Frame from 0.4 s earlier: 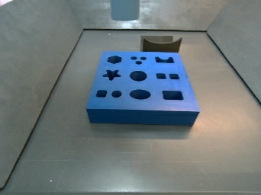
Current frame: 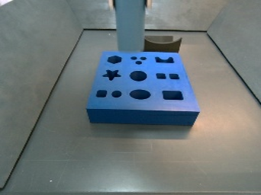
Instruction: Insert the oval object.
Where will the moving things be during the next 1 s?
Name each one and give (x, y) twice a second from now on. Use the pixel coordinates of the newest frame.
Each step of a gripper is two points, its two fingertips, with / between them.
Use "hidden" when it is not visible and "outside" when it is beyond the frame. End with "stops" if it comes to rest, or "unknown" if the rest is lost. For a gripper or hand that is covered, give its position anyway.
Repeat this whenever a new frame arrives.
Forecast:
gray-blue oval peg: (130, 21) (137, 55) (137, 70)
robot gripper: (114, 9)/(147, 8) (122, 53)/(152, 53) (124, 67)/(151, 68)

